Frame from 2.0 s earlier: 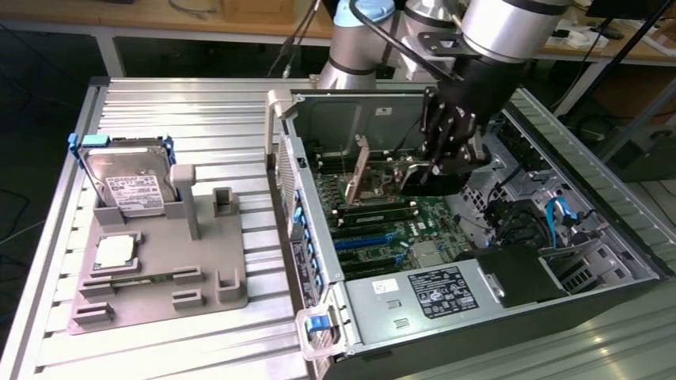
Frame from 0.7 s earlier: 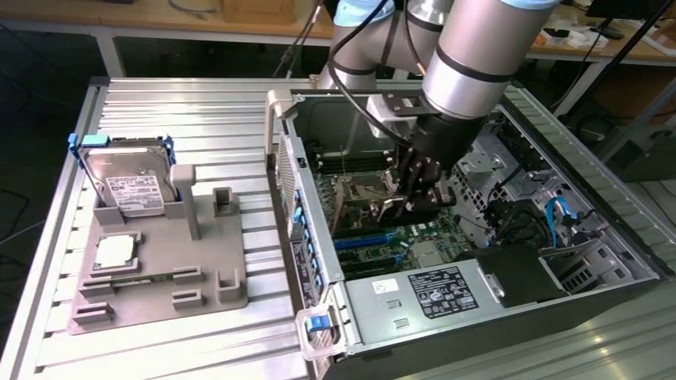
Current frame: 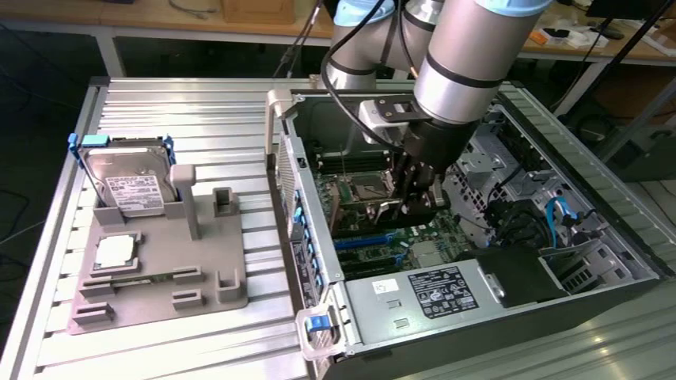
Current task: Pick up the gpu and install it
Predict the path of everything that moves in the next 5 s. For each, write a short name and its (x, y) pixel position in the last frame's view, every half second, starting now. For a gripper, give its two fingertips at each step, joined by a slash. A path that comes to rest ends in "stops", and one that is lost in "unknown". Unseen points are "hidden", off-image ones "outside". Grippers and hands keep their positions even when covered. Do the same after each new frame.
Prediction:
graphics card: (384, 214) (380, 218) (376, 221) (373, 224) (369, 225) stops
gripper: (396, 205)/(401, 215) (392, 209)/(396, 219) (389, 213)/(393, 223) (387, 215)/(391, 225) (384, 217)/(387, 227) stops

